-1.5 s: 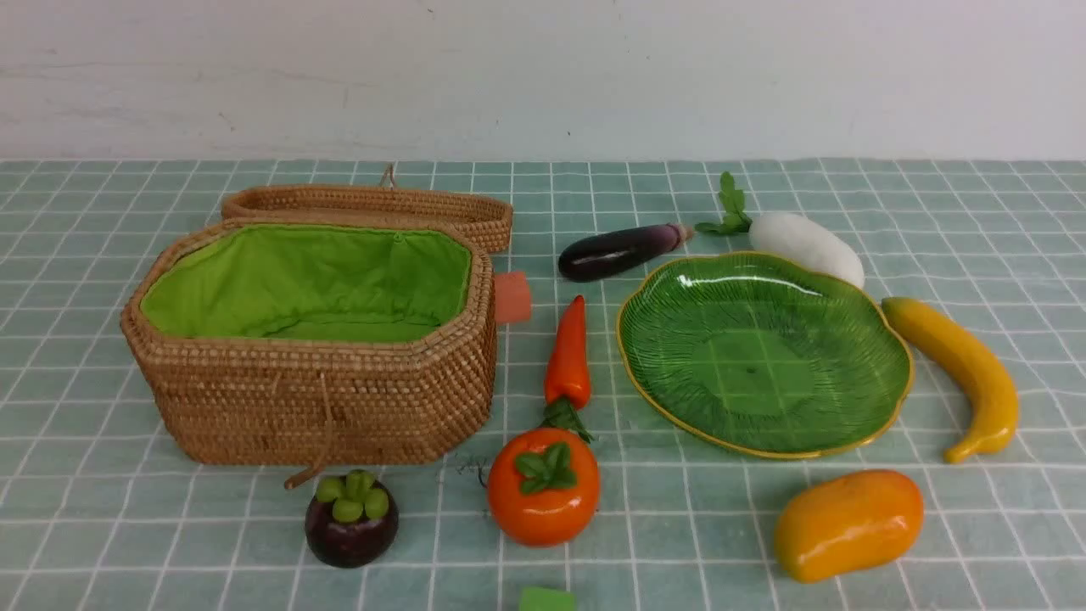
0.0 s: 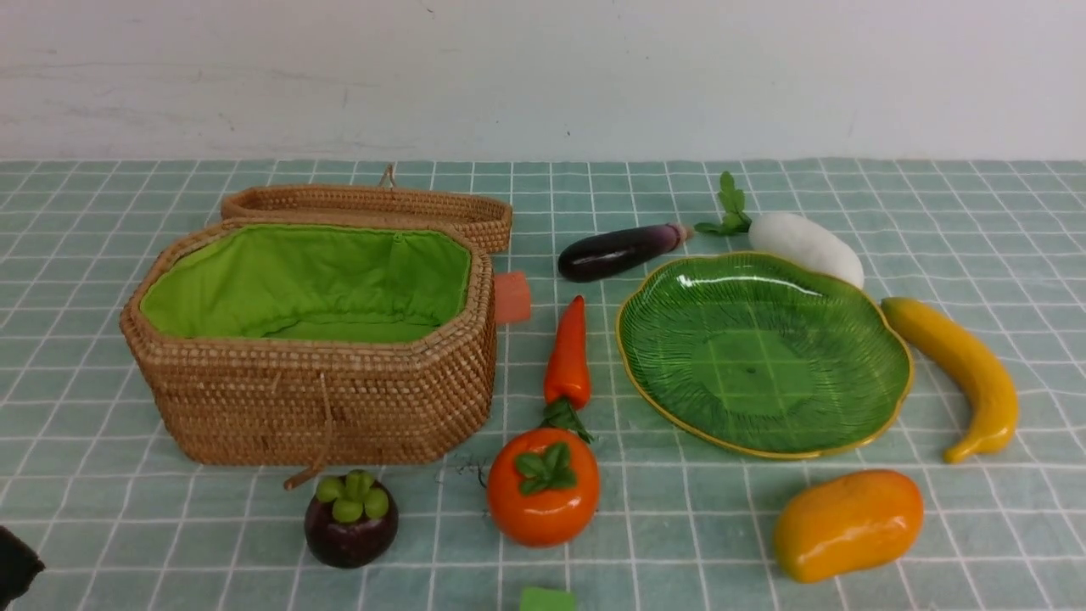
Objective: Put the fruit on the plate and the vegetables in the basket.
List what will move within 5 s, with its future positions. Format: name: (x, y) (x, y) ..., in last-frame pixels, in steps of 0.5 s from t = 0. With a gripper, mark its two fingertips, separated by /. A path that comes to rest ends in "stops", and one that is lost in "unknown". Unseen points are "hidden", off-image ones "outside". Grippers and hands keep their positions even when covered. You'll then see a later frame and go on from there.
purple mangosteen: (351, 519) (351, 519) (351, 519) (351, 519) (351, 519) (355, 517) (403, 497) (619, 410) (748, 363) (748, 377) (752, 382)
robot's left gripper: (8, 556)/(9, 556) (164, 598)/(165, 598) outside (276, 577)/(276, 577) (320, 484)/(351, 500) (323, 502)/(393, 546) (332, 528)/(396, 562) (663, 333)/(730, 374) (722, 358)/(778, 395) (720, 332)/(788, 371) (674, 405)/(675, 405)

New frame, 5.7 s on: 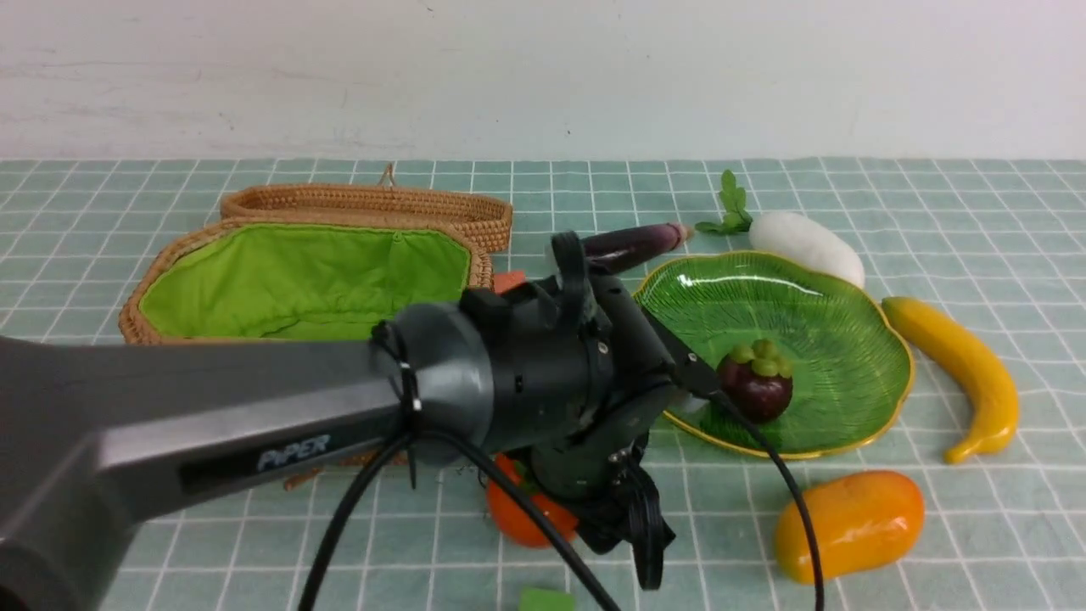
purple mangosteen: (755, 384) (755, 387) (752, 385) (766, 389) (781, 392) stops
orange persimmon: (541, 487) (533, 458) (696, 317) (700, 339) (704, 360) stops
orange carrot with leaves: hidden (574, 355) (580, 358) (577, 359) (574, 360) (571, 362) (567, 365) (558, 308) (355, 220) (311, 279) (328, 327)
robot's left gripper: (547, 462)/(599, 516) (531, 432)/(574, 482) (695, 292)/(750, 337) (700, 325)/(760, 364) (628, 306)/(684, 327) (551, 342)/(602, 361) (558, 370)/(599, 386) (562, 292)/(608, 306) (329, 165)/(346, 216) (281, 240)/(293, 288) (309, 206)/(355, 236)

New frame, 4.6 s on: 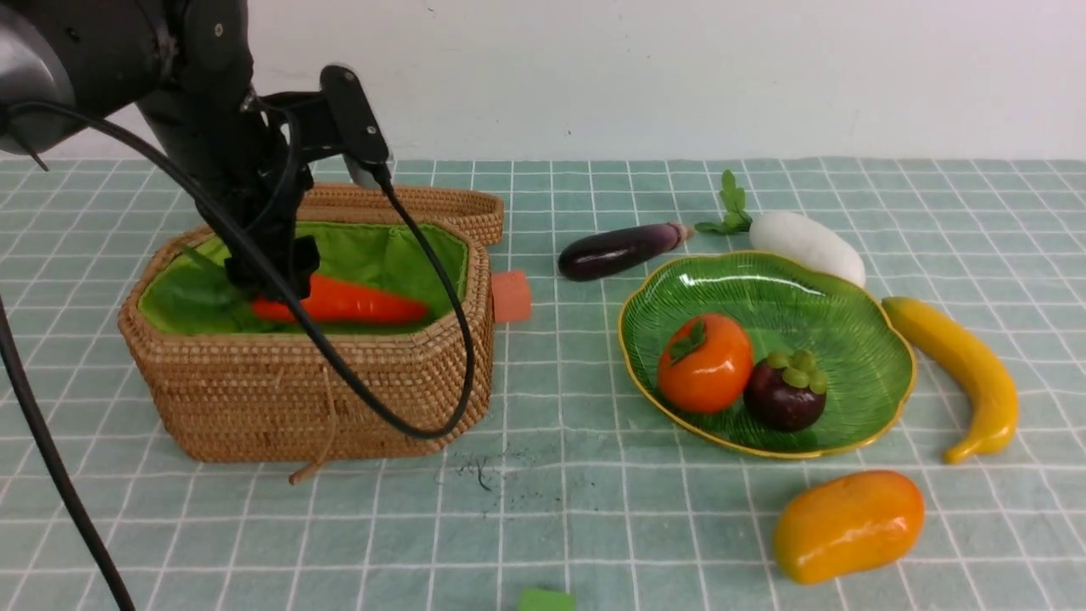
orange carrot with leaves: (314, 302) (331, 333) stops
yellow-orange mango: (848, 524) (848, 524) (848, 524) (848, 524) (866, 535) (887, 455) (903, 311) (833, 329) (820, 330) (814, 336) (817, 347)
yellow banana: (969, 370) (969, 370) (969, 370) (969, 370) (969, 370) (969, 370) (969, 370) (969, 370) (969, 370) (970, 369) (986, 320)
robot's left gripper: (276, 231)/(296, 293) (353, 207)/(369, 214) (301, 434)/(301, 434) (245, 491)/(245, 491) (250, 504)/(250, 504) (250, 506)/(250, 506) stops
robot's right gripper: outside outside (987, 469)/(1008, 470) (861, 493)/(934, 513) (805, 489)/(896, 521) (833, 553)/(913, 560) (849, 315)/(918, 305) (815, 336)/(894, 318) (991, 337)/(1056, 330) (949, 382)/(1004, 380) (970, 371)/(1008, 369)

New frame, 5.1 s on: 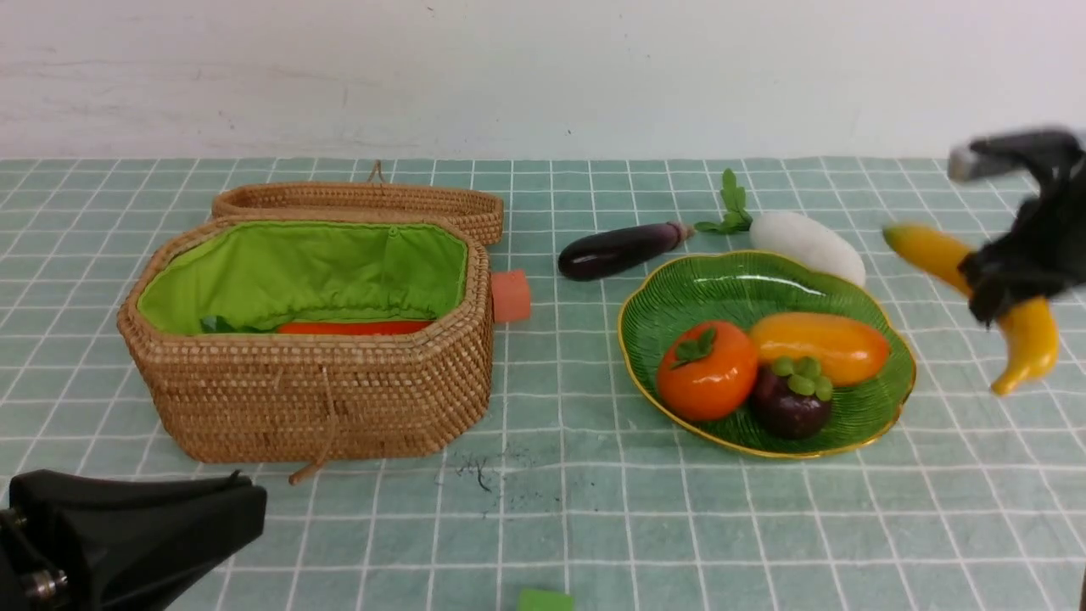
yellow banana: (993, 295) (819, 268) (761, 290) (751, 312) stops
white radish with leaves: (799, 244) (799, 244) (799, 244) (799, 244) (799, 244) (812, 242) (702, 209) (510, 157) (400, 221) (353, 343) (353, 343)
robot's left gripper: (254, 507)/(254, 508) (253, 504)/(254, 505) (250, 502)/(251, 503) (250, 404)/(251, 405) (247, 377)/(248, 377) (255, 406)/(256, 407) (256, 420)/(258, 420) (186, 422)/(186, 422) (113, 416)/(113, 416) (111, 425)/(111, 425) (160, 434)/(160, 434)
robot's right gripper: (975, 320)/(1010, 311) (799, 251)/(797, 216) (782, 289)/(781, 238) (811, 185)/(847, 155) (793, 216)/(838, 204) (772, 248)/(825, 238) (790, 248)/(834, 238) (571, 109)/(600, 80) (299, 265)/(325, 209) (493, 107)/(521, 60) (751, 157)/(753, 154)

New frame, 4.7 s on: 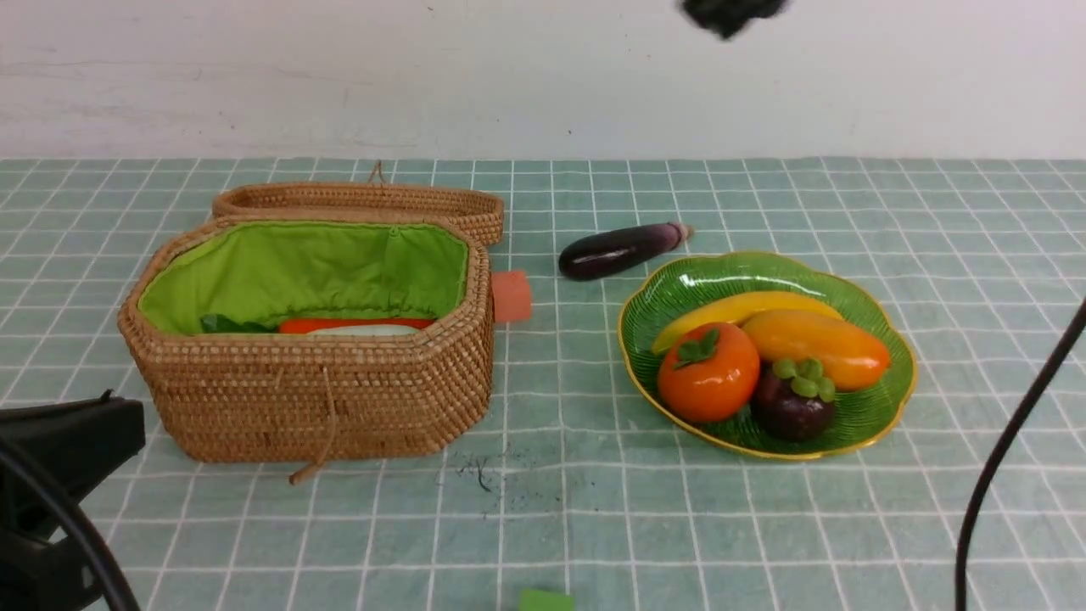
purple mangosteen: (792, 399) (793, 400) (794, 400) (794, 401) (791, 401) (766, 399) (727, 396) (691, 409) (675, 426) stops
orange persimmon: (708, 370) (708, 371) (709, 371) (709, 372) (706, 371) (687, 363) (657, 350) (635, 347) (630, 360) stops
yellow-orange mango: (816, 350) (816, 350) (816, 350) (816, 349) (814, 349) (802, 355) (784, 365) (761, 387) (749, 404) stops
yellow banana: (750, 316) (750, 316) (750, 316) (750, 315) (750, 315) (749, 321) (747, 329) (741, 342) (739, 351) stops
green leaf-shaped plate: (767, 355) (768, 355) (768, 356) (769, 356) (767, 356) (755, 358) (737, 359) (721, 370) (713, 380) stops
robot's left gripper: (129, 423)/(130, 423) (161, 434)/(161, 434) (178, 440)/(178, 440) (172, 459)/(172, 459) (176, 463)/(176, 463) (178, 465)/(178, 465) (181, 467)/(182, 467) (182, 468)/(182, 468) (182, 468)/(183, 468) (190, 446)/(191, 446) (193, 439)/(193, 439)
robot's right gripper: (704, 21)/(713, 10) (716, 172)/(723, 160) (639, 210)/(648, 179) (626, 246)/(637, 202) (614, 255)/(625, 210) (613, 257)/(627, 211) (614, 269)/(627, 221) (619, 260)/(629, 226) (621, 245)/(628, 223) (665, 211)/(682, 195) (782, 157)/(784, 156)

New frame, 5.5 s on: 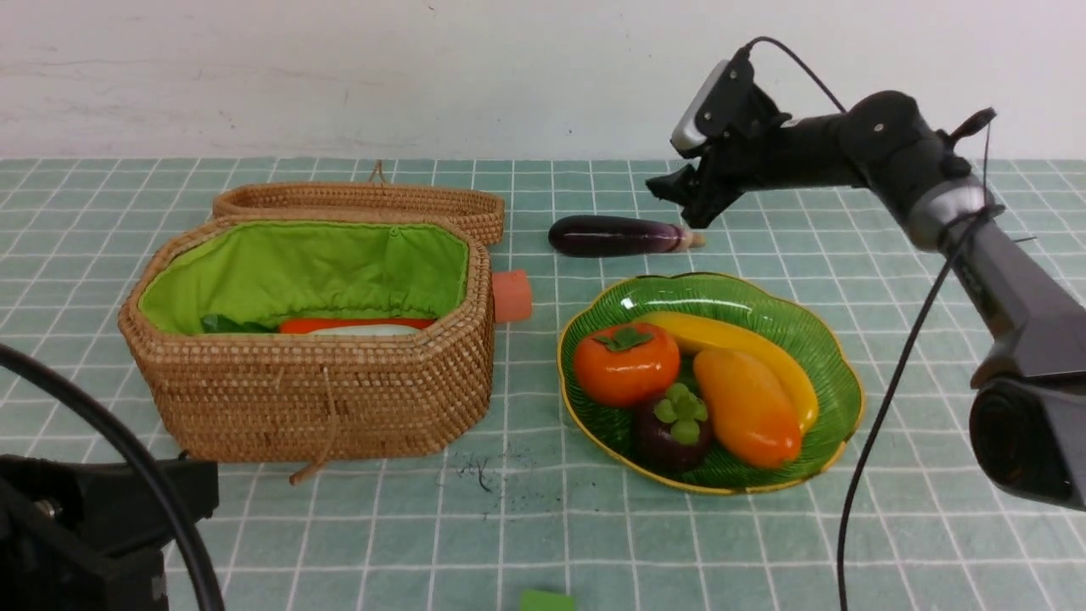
dark purple eggplant: (619, 236) (619, 236) (621, 231) (623, 227) (623, 226) (623, 226) (625, 224) (635, 203) (655, 156) (524, 51) (307, 219)
robot's left gripper: (205, 485)/(205, 485) (205, 484)/(205, 484) (205, 484)/(205, 484) (205, 484)/(205, 484) (205, 484)/(205, 484) (206, 485)/(206, 485) (206, 485)/(206, 485) (210, 487)/(210, 487) (190, 391)/(190, 391) (122, 327)/(123, 327) outside
robot's right gripper: (658, 187)/(682, 149) (651, 232)/(675, 192) (656, 262)/(677, 226) (660, 257)/(680, 221) (661, 254)/(683, 218) (661, 255)/(681, 224) (665, 254)/(678, 234) (665, 241)/(678, 223) (699, 198)/(712, 181) (662, 36)/(683, 26) (368, 265)/(388, 245)

